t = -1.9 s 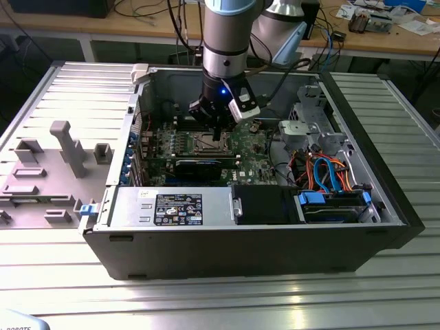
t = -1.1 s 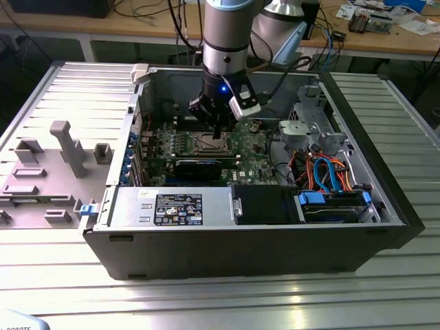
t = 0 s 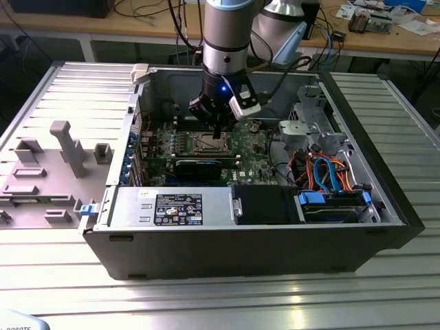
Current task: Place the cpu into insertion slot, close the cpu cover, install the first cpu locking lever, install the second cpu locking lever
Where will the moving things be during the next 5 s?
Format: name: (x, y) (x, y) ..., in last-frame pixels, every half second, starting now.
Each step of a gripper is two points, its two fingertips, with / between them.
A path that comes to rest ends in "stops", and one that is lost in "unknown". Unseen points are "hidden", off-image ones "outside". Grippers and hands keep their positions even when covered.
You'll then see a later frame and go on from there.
second metal CPU locking lever: (223, 144) (221, 145) (219, 146) (218, 146) (216, 147) (215, 147) (214, 148) stops
gripper: (217, 137)/(217, 137) (217, 137)/(217, 137) (217, 140)/(216, 140) (216, 144)/(216, 144) (208, 144)/(208, 144) (204, 145)/(204, 145) (204, 145)/(203, 145) (204, 146)/(203, 146) (203, 146)/(203, 146) (203, 147)/(203, 147) (200, 150)/(200, 150)

